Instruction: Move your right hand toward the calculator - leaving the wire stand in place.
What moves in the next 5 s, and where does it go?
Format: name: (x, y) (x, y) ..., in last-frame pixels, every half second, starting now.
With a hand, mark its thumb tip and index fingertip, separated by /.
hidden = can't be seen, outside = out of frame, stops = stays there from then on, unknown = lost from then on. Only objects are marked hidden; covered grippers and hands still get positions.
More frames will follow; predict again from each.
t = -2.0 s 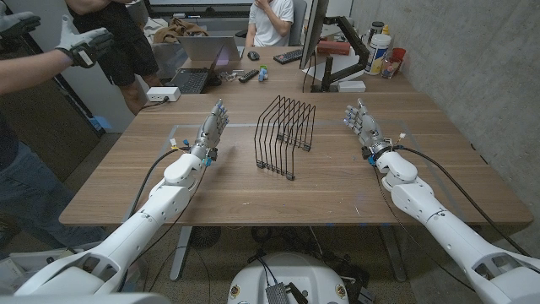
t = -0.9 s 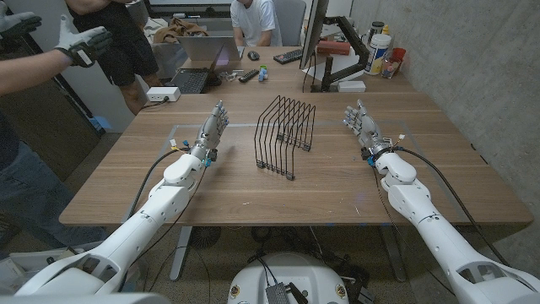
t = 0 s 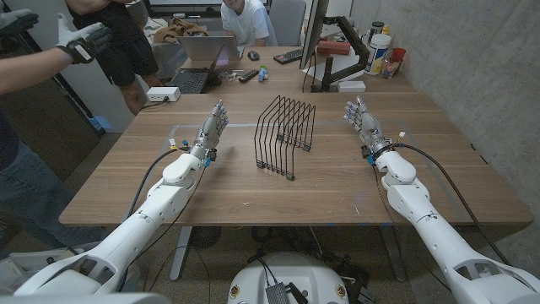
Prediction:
right robot hand: (358, 96)/(348, 103) (359, 95)/(349, 101) (361, 94)/(352, 99) (364, 92)/(354, 96) (366, 90)/(357, 95) (368, 90)/(359, 94) (370, 89)/(361, 93) (371, 90)/(364, 92) (370, 92)/(365, 90) stops
gloved human hand on the right: (61, 13)/(103, 24) (60, 13)/(103, 23) (60, 13)/(103, 22) (60, 13)/(103, 21) (60, 15)/(103, 21) (61, 16)/(103, 21) (62, 18)/(104, 22) (63, 21)/(104, 23) (66, 25)/(105, 24) (68, 28)/(105, 26) (70, 31)/(106, 28)

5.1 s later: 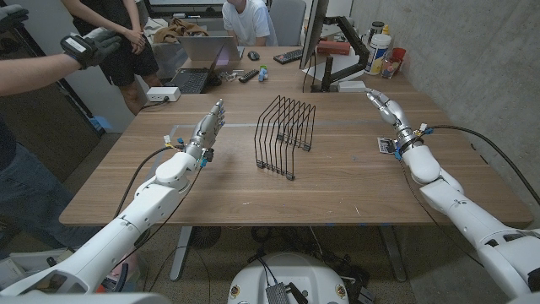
right robot hand: (367, 94)/(365, 89) (366, 96)/(365, 91) (365, 99)/(365, 92) (364, 102)/(365, 93) (363, 104)/(364, 94) (362, 106)/(364, 95) (361, 110)/(363, 98) (361, 114)/(363, 101) (361, 117)/(364, 105) (362, 120)/(364, 108) (362, 123)/(363, 111)
gloved human hand on the right: (71, 32)/(106, 28) (78, 35)/(110, 31) (85, 37)/(113, 33) (92, 40)/(116, 36) (98, 42)/(119, 38) (104, 45)/(122, 41) (109, 49)/(127, 45) (113, 54)/(130, 50) (115, 57)/(131, 54) (116, 61)/(132, 57) (117, 63)/(133, 60)

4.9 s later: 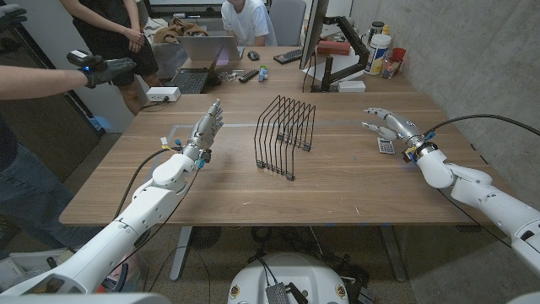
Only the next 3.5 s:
right robot hand: (362, 122)/(364, 111) (361, 125)/(362, 113) (360, 128)/(362, 117) (362, 130)/(363, 119) (363, 131)/(364, 121) (362, 133)/(364, 123) stops
gloved human hand on the right: (116, 63)/(132, 59) (119, 65)/(135, 63) (121, 68)/(137, 66) (122, 71)/(139, 68) (121, 73)/(138, 71) stops

